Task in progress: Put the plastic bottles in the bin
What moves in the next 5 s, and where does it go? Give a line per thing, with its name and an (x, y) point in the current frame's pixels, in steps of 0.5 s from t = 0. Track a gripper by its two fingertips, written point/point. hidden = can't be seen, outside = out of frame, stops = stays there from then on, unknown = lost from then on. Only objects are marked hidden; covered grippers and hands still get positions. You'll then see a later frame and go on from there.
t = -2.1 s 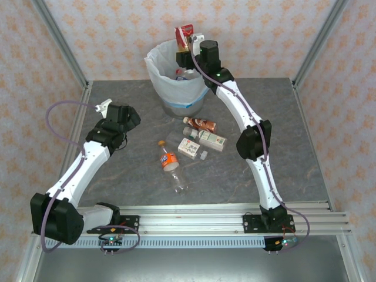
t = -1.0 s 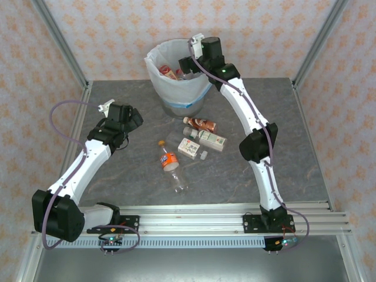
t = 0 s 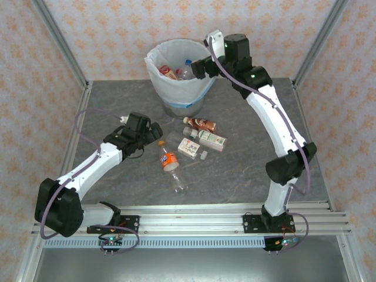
clear bottle with orange cap and label: (172, 167) (172, 167) (172, 167) (171, 166) (173, 165) (173, 163) (167, 157) (162, 148) (157, 126) (156, 92) (165, 55)
robot's left gripper: (137, 140)/(156, 130) (148, 162)/(166, 153) (156, 166)/(176, 159) (153, 163)/(172, 156) (161, 161)/(177, 156) (163, 158)/(176, 155) (162, 150)/(175, 148) (156, 143)/(169, 141) (149, 118)/(162, 114) (142, 86)/(156, 81) (155, 41)/(170, 38)
robot's right gripper: (195, 63)/(216, 52) (210, 91)/(232, 80) (217, 101)/(240, 95) (219, 102)/(243, 96) (219, 103)/(242, 97) (216, 106)/(239, 101) (216, 106)/(239, 102) (216, 106)/(238, 103) (215, 111)/(235, 113) (215, 110)/(233, 116) (219, 112)/(238, 118)

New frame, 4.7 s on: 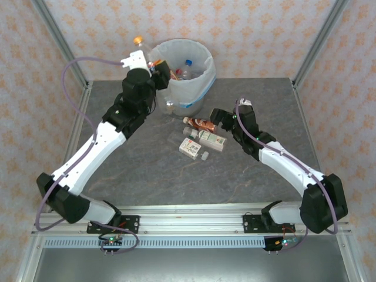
clear bottle with orange cap and label: (156, 77) (171, 41) (167, 45) (172, 57) (182, 67) (189, 70) (192, 70) stops
robot's left gripper: (146, 67)/(161, 62) (157, 30)/(173, 26) (156, 35)/(170, 31) (153, 52)/(171, 47) (143, 49)/(165, 41) (147, 54)/(168, 47) (141, 59)/(163, 51) (137, 84)/(158, 74) (127, 97)/(147, 86) (121, 104)/(141, 93) (120, 105)/(140, 94)
robot's right gripper: (216, 112)/(234, 118) (222, 114)/(241, 120) (225, 116)/(244, 122) (225, 118)/(244, 124) (224, 119)/(243, 125) (222, 122)/(241, 127) (212, 135)/(232, 135) (212, 144)/(230, 136) (216, 148)/(231, 137) (213, 151)/(225, 139) (210, 151)/(217, 141)

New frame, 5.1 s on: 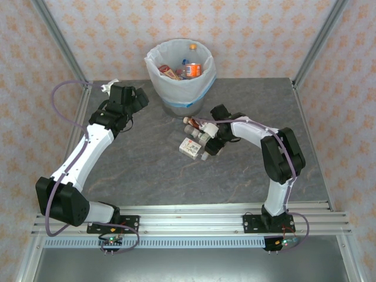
square bottle with pale green label: (205, 140) (206, 141) (206, 138) (205, 132) (204, 126) (201, 110) (196, 86) (199, 56) (193, 61) (188, 66) (182, 71)
robot's left gripper: (120, 106)/(140, 95) (120, 109)/(139, 98) (119, 110)/(138, 99) (119, 111)/(138, 99) (119, 112)/(138, 101) (133, 109)/(151, 101) (127, 112)/(147, 105) (124, 115)/(144, 108) (121, 117)/(142, 110) stops
robot's right gripper: (210, 151)/(217, 142) (212, 150)/(218, 143) (213, 149)/(219, 142) (213, 147)/(219, 140) (210, 140)/(217, 134) (203, 133)/(209, 127) (195, 103)/(202, 98) (194, 73)/(204, 69) (187, 55)/(197, 52) (186, 65)/(198, 61) (183, 67)/(201, 61)

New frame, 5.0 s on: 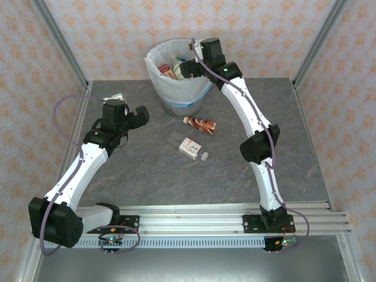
clear bottle with white label: (188, 147) (188, 147) (188, 147) (188, 147) (188, 147) (188, 147) (188, 147) (185, 149) (177, 153) (174, 153) (177, 150)
robot's left gripper: (122, 118)/(143, 111) (125, 119)/(145, 113) (131, 133)/(149, 123) (147, 144)/(164, 133) (162, 152)/(180, 141) (177, 153)/(194, 142) (179, 151)/(197, 141) (176, 152)/(194, 142) (162, 157)/(179, 148) (167, 152)/(180, 146) (170, 149)/(182, 146)
robot's right gripper: (184, 67)/(201, 61) (189, 69)/(208, 61) (199, 86)/(220, 76) (210, 107)/(231, 102) (219, 111)/(240, 113) (228, 114)/(248, 120) (230, 113)/(249, 120) (230, 114)/(249, 121) (230, 114)/(249, 121) (228, 115)/(247, 123) (224, 116)/(243, 122)

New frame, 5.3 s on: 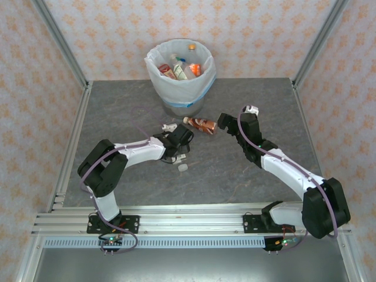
clear bottle with white label: (178, 149) (176, 143) (171, 135) (164, 123) (167, 98) (169, 73) (173, 62) (178, 60) (176, 67) (174, 71) (171, 71)
robot's left gripper: (171, 148)/(183, 145) (171, 142)/(184, 139) (166, 133)/(179, 130) (154, 126)/(167, 121) (142, 107)/(155, 101) (155, 76)/(170, 71) (163, 51)/(177, 46) (169, 48)/(184, 44) (170, 51)/(191, 46) (171, 54)/(192, 48) (178, 56)/(198, 51)
robot's right gripper: (224, 116)/(243, 122) (225, 115)/(243, 122) (226, 114)/(244, 121) (221, 114)/(239, 118) (218, 115)/(236, 117) (214, 118)/(232, 119) (215, 119)/(232, 120) (220, 118)/(237, 119) (218, 121)/(236, 122) (218, 122)/(235, 124) (216, 123)/(234, 125)

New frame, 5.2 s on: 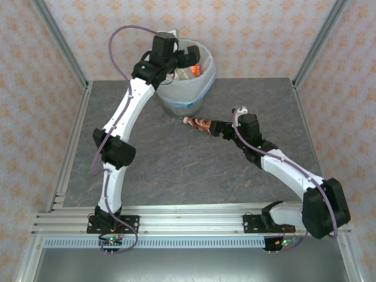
brown coffee bottle: (201, 125) (201, 125) (201, 125) (201, 125) (200, 125) (200, 126) (202, 127) (207, 129) (212, 126) (214, 112) (215, 92)
robot's left gripper: (173, 56)/(194, 51) (150, 74)/(172, 69) (117, 111)/(139, 99) (110, 119)/(130, 106) (109, 120)/(129, 106) (111, 121)/(130, 108) (111, 121)/(130, 108) (111, 122)/(130, 109) (110, 124)/(130, 110) (112, 123)/(131, 110) (117, 121)/(137, 108)
robot's right gripper: (213, 123)/(232, 124) (204, 130)/(221, 122) (206, 132)/(219, 120) (208, 138)/(219, 126) (206, 138)/(215, 126) (206, 136)/(211, 127) (209, 137)/(214, 130) (215, 142)/(221, 134) (219, 138)/(226, 130) (222, 132)/(230, 123) (218, 109)/(228, 102)

